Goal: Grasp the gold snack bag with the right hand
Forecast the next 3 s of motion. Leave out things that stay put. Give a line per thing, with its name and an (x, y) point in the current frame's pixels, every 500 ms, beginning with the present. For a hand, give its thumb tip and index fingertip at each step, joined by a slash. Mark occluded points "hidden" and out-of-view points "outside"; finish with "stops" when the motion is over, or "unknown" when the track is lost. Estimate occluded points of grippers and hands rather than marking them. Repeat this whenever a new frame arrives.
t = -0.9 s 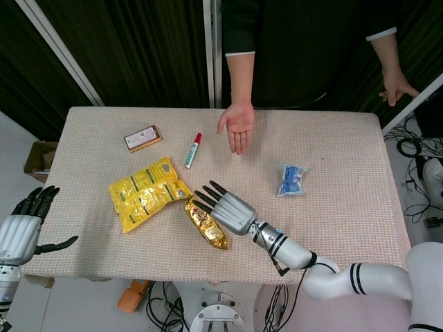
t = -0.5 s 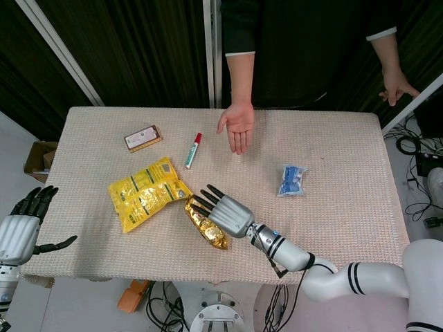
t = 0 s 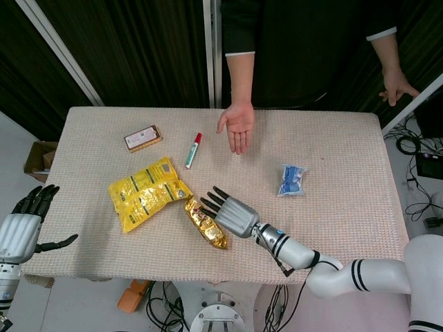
gold snack bag: (206, 222) (206, 222) (203, 224) (203, 222) (220, 182) (247, 137) (261, 129)
right robot hand: (216, 223)/(199, 208) (212, 229)/(189, 221) (210, 231)/(184, 227) (208, 229)/(187, 228) (221, 190)/(206, 187) (244, 147)/(231, 138) (257, 137)/(246, 126)

